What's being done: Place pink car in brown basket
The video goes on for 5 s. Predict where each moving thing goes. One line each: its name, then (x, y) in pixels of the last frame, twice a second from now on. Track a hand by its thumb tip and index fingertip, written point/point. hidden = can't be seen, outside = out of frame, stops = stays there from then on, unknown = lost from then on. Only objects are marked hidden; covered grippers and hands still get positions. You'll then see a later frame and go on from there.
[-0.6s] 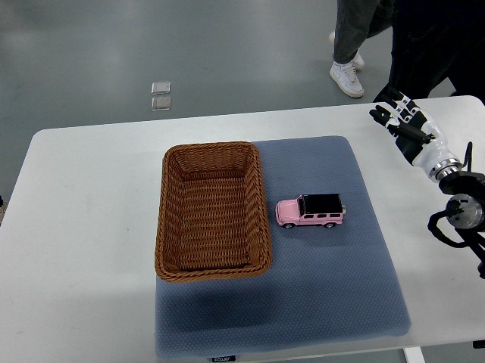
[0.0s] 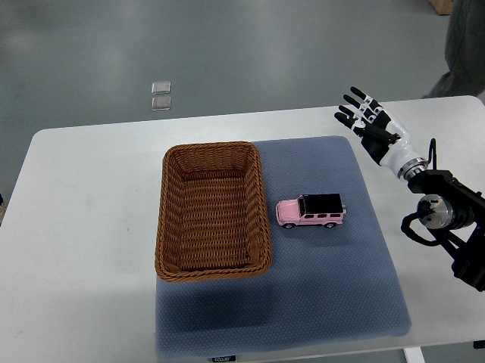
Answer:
pink toy car: (311, 211) (311, 211) (311, 211) (311, 211) (311, 211) (306, 204) (283, 172) (254, 162) (215, 184) (215, 195) (216, 195)
white and black robot hand: (357, 131)/(336, 115) (348, 175)/(326, 141) (339, 219)/(315, 168) (337, 221)/(315, 177) (336, 223)/(315, 186) (329, 216)/(310, 186) (305, 183)/(289, 151) (274, 171)/(259, 139) (235, 190)/(218, 160) (237, 189)/(215, 151) (277, 148)/(264, 104)

